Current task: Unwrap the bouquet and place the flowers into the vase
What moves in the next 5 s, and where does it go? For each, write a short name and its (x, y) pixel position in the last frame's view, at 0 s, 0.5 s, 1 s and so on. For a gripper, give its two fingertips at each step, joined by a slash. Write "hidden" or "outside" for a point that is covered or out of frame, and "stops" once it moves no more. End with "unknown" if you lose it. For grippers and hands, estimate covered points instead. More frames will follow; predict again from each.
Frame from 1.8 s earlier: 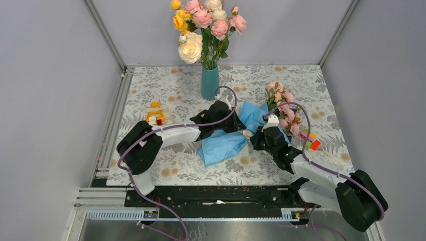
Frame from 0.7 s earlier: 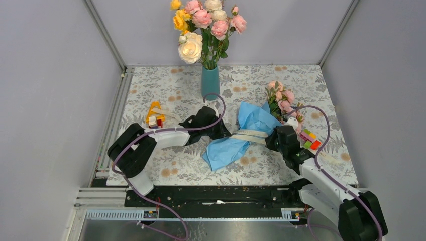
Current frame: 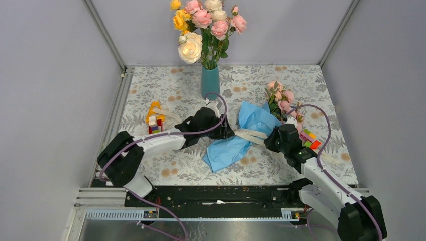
robot's left gripper: (226, 133)/(234, 134) (232, 138)/(243, 138) (239, 138)/(249, 136) (240, 135)/(247, 134) (241, 130)/(241, 130) (240, 129)/(240, 129) (239, 131)/(239, 131) (231, 125)/(231, 125) (218, 125)/(218, 125) (209, 130)/(210, 129) (207, 125)/(221, 128)
robot's right gripper: (265, 141)/(266, 141) (262, 141)/(267, 143) (261, 142)/(265, 144) (260, 143)/(265, 145) (256, 143)/(266, 144) (249, 136)/(258, 136) (249, 133)/(251, 133) (257, 132)/(257, 132) (271, 136)/(271, 136) (279, 141)/(279, 141) (274, 142)/(274, 142)

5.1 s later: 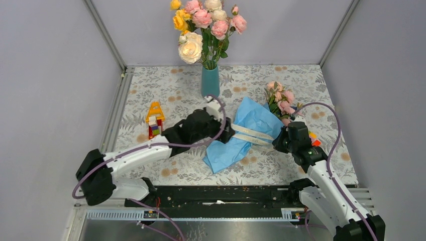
robot's left gripper: (221, 124)/(234, 131) (243, 138)/(253, 149) (248, 134)/(256, 145) (250, 140)/(250, 140) (248, 137)/(248, 137) (243, 133)/(243, 133) (227, 126)/(227, 126) (215, 127)/(215, 127) (204, 125)/(204, 125) (197, 126)/(197, 126) (199, 127)/(199, 127)
robot's right gripper: (273, 142)/(273, 142) (271, 142)/(271, 142) (270, 143)/(270, 143) (270, 144)/(270, 144) (272, 145)/(272, 145) (278, 144)/(278, 144) (277, 146)/(277, 146) (279, 147)/(279, 147) (287, 148)/(287, 148) (286, 143)/(295, 149) (261, 134)/(272, 136)

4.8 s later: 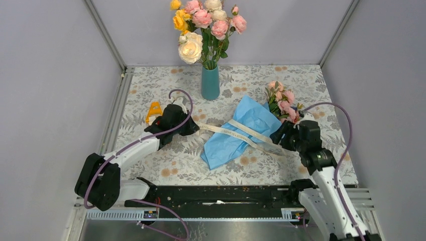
blue wrapping paper: (244, 132) (244, 132) (244, 132) (244, 132) (244, 132) (247, 127) (249, 124) (247, 128) (246, 131) stops
cream ribbon: (244, 134) (244, 135) (244, 136) (243, 135) (243, 133) (243, 131) (241, 131) (236, 133) (231, 134) stops
robot's left gripper: (198, 128)/(199, 128) (200, 127)/(200, 127) (201, 126)/(201, 126) (200, 125)/(200, 125) (192, 118)/(192, 118) (173, 103)/(173, 103) (170, 101)/(170, 101) (173, 106)/(173, 105) (166, 108)/(176, 98) (175, 107)/(189, 99) (199, 140)/(213, 137)
robot's right gripper: (270, 136)/(281, 139) (246, 127)/(256, 126) (243, 130)/(251, 129) (247, 130)/(247, 130) (283, 124)/(283, 124) (323, 137)/(323, 137) (348, 137)/(348, 137) (328, 150)/(328, 150) (314, 138)/(330, 153) (295, 130)/(312, 142) (267, 140)/(281, 148)

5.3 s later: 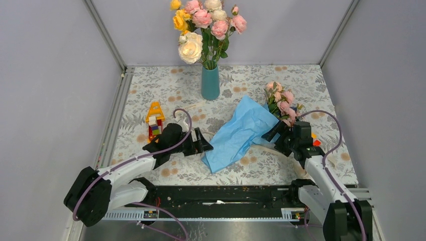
blue wrapping paper: (244, 132) (242, 132) (235, 131) (238, 132) (242, 132) (246, 133) (246, 133) (243, 136) (241, 138) (241, 138) (244, 141)
robot's left gripper: (201, 150)/(213, 147) (209, 149)/(210, 149) (205, 144)/(206, 144) (205, 141)/(206, 141) (217, 152)/(217, 152) (225, 162)/(229, 167) (228, 163)/(234, 171) (236, 174)/(241, 186) (235, 177)/(239, 190) (235, 177)/(240, 189) (236, 169)/(244, 187)
robot's right gripper: (263, 136)/(274, 146) (262, 133)/(268, 140) (255, 130)/(260, 135) (255, 127)/(266, 135) (266, 125)/(281, 133) (265, 127)/(280, 134) (265, 127)/(281, 134) (252, 124)/(267, 127) (235, 132)/(253, 132) (251, 128)/(251, 128) (266, 138)/(266, 138)

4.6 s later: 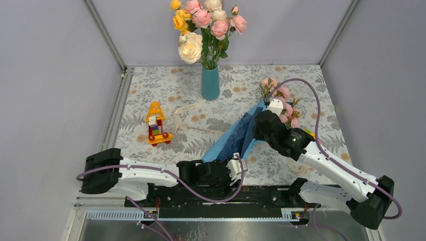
blue wrapping paper: (241, 138) (245, 142) (247, 144) (249, 146) (251, 148) (253, 147) (255, 146) (255, 146) (254, 145) (254, 143) (253, 142)
robot's left gripper: (235, 176)/(240, 189) (238, 167)/(246, 183) (250, 171)/(255, 178) (249, 179)/(251, 183) (246, 186)/(247, 189) (247, 176)/(252, 187) (242, 170)/(251, 181) (242, 169)/(248, 183) (231, 158)/(243, 167) (223, 151)/(237, 156) (219, 145)/(233, 150)
robot's right gripper: (254, 128)/(254, 128) (270, 142)/(270, 142) (275, 148)/(282, 150) (265, 133)/(278, 135) (250, 129)/(263, 131) (257, 155)/(268, 159) (259, 156)/(269, 160) (258, 153)/(269, 157) (258, 150)/(269, 155) (253, 144)/(264, 148) (250, 141)/(264, 146)

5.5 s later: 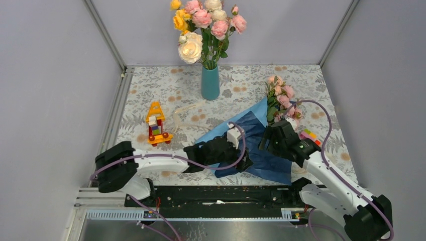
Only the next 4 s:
robot's left gripper: (240, 152)/(253, 162) (241, 172)/(253, 184) (238, 172)/(249, 185) (233, 142)/(248, 153) (208, 133)/(223, 140) (214, 140)/(221, 143) (217, 139)/(218, 139) (207, 118)/(207, 118) (196, 112)/(197, 112)
robot's right gripper: (259, 146)/(274, 151) (261, 159)/(276, 166) (264, 156)/(279, 165) (260, 145)/(275, 151) (254, 147)/(268, 152) (253, 146)/(266, 151) (254, 147)/(268, 152) (252, 141)/(265, 145) (240, 135)/(250, 136)

